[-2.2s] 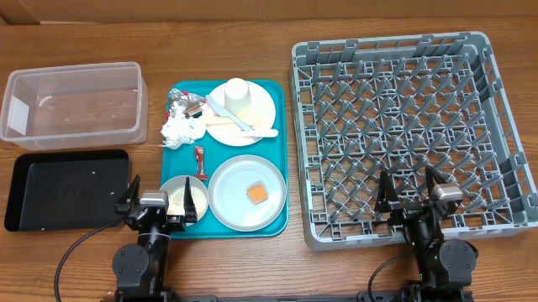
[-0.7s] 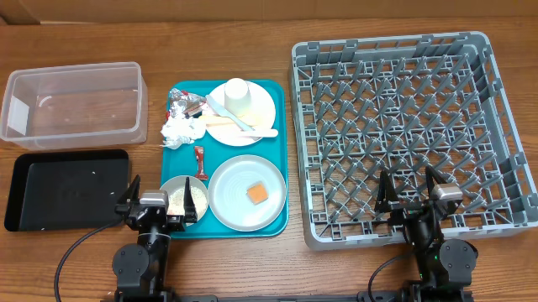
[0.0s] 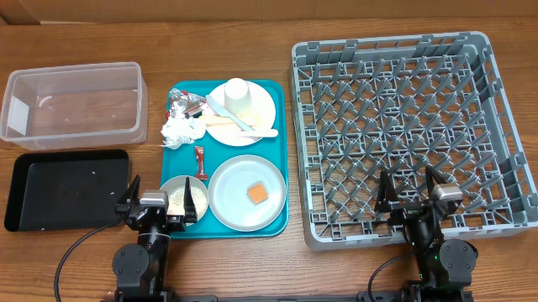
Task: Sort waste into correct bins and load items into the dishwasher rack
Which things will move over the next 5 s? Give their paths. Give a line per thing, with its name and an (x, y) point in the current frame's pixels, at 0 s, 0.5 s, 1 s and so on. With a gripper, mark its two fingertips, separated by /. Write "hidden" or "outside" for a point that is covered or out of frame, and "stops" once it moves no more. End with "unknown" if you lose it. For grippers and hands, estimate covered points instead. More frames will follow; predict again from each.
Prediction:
robot's left gripper: (140, 177)/(186, 178) (140, 177)/(186, 178) (140, 176)/(187, 177) (156, 169)/(202, 179) (120, 172)/(174, 174) (99, 151)/(155, 147) (107, 154)/(160, 151) (102, 174)/(151, 163) (131, 182)/(171, 167) (141, 182)/(179, 170) (143, 176)/(180, 166)

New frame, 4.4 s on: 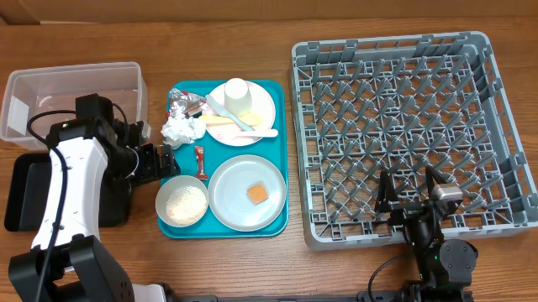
small white bowl: (182, 201) (182, 201) (182, 201) (182, 201) (182, 201) (182, 201) (183, 200) (184, 194) (174, 188) (129, 180) (83, 171)
white rice: (186, 205) (186, 205) (186, 205) (186, 205) (186, 205) (186, 205) (186, 203) (187, 197) (176, 191) (130, 184) (83, 176)
red sauce packet: (200, 163) (200, 163) (200, 163) (200, 163) (200, 163) (200, 163) (200, 162) (201, 158) (203, 148) stops
robot's left gripper: (141, 184)/(179, 171) (140, 173)/(177, 162) (152, 187)/(184, 182) (147, 187)/(181, 183) (144, 189)/(177, 188) (147, 194)/(181, 194) (154, 194)/(177, 194) (165, 196)/(165, 196) (161, 189)/(161, 189) (137, 161)/(137, 161) (59, 173)/(59, 173)

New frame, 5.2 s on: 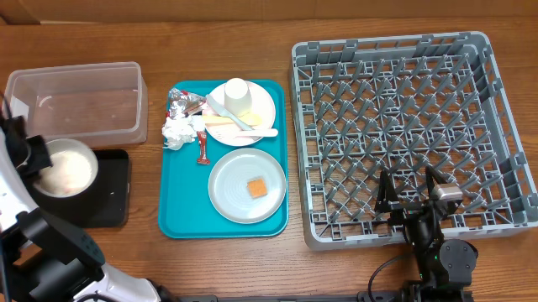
small white bowl: (65, 168) (27, 173) hidden hidden hidden hidden hidden (11, 179) (17, 179) (23, 179) (23, 178)
white rice: (65, 173) (27, 178) hidden hidden hidden hidden hidden (67, 191) stops
robot's left gripper: (34, 184)/(34, 184) outside outside outside outside outside outside outside outside (4, 171)/(4, 171) outside

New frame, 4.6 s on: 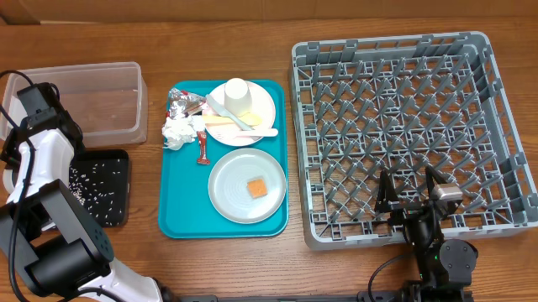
robot's left gripper: (6, 169)/(6, 169) outside outside outside outside outside outside outside outside outside (8, 164)/(8, 164)

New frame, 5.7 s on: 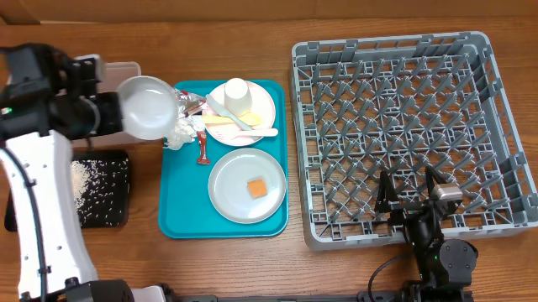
small white bowl: (147, 107) (168, 136) (188, 164) (186, 176) (185, 182) (183, 189) stops
robot's left gripper: (122, 115)/(122, 115) (172, 155)/(172, 155) (167, 177)/(167, 177) (161, 197)/(162, 197) (148, 211)/(184, 188) (148, 205)/(184, 181) (148, 205)/(184, 181) (148, 204)/(184, 180) (161, 204)/(195, 180) (102, 154)/(146, 125) (33, 166)/(71, 122)
robot's right gripper: (393, 167)/(434, 169) (393, 167)/(434, 169) (393, 167)/(434, 170) (393, 167)/(434, 170) (393, 167)/(434, 170) (393, 167)/(434, 169) (393, 167)/(434, 170) (391, 166)/(433, 167) (365, 184)/(403, 160) (371, 190)/(409, 159) (362, 155)/(391, 105)

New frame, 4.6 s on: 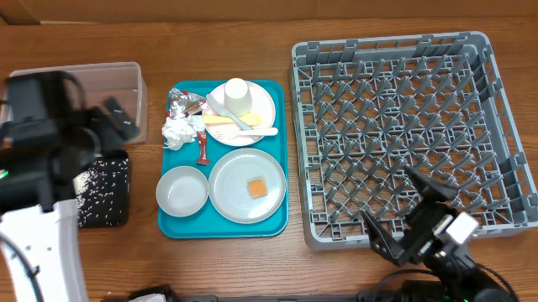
robot's left gripper: (80, 151)/(123, 118) (34, 166)/(72, 122) (36, 169)/(73, 125) (36, 169)/(73, 125) (30, 172)/(69, 127) stops
robot's right gripper: (377, 192)/(417, 157) (345, 145)/(366, 93) (260, 131)/(274, 106) (227, 111)/(271, 98) (194, 155)/(232, 141) (195, 168)/(228, 158) (192, 183)/(221, 171) (198, 182)/(220, 174) (200, 185)/(220, 178) (205, 187)/(216, 183) (205, 182)/(210, 180)

